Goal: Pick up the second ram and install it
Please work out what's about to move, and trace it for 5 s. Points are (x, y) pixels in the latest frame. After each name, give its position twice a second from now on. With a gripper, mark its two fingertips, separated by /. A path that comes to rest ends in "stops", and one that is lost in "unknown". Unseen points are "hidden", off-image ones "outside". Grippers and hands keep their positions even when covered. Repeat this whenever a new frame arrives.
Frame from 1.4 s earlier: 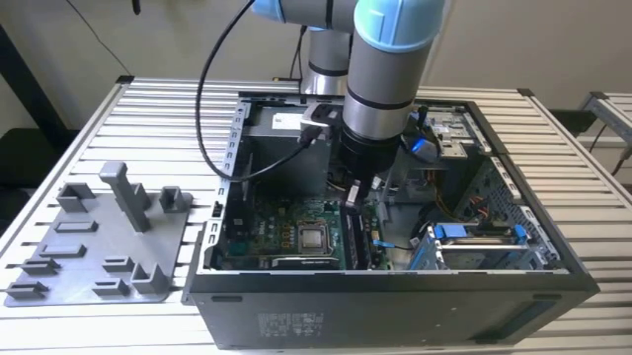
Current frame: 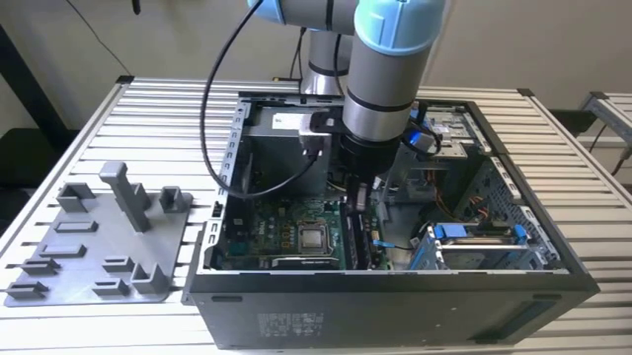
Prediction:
gripper: (352, 212)/(352, 213) (352, 212)/(352, 213) (352, 213)/(352, 213) (352, 217)/(352, 217) (352, 221)/(352, 222) (352, 225)/(352, 226) (352, 225)/(352, 226) (351, 228)/(351, 229) (351, 232)/(351, 232) (350, 231)/(350, 231) (351, 226)/(351, 226)

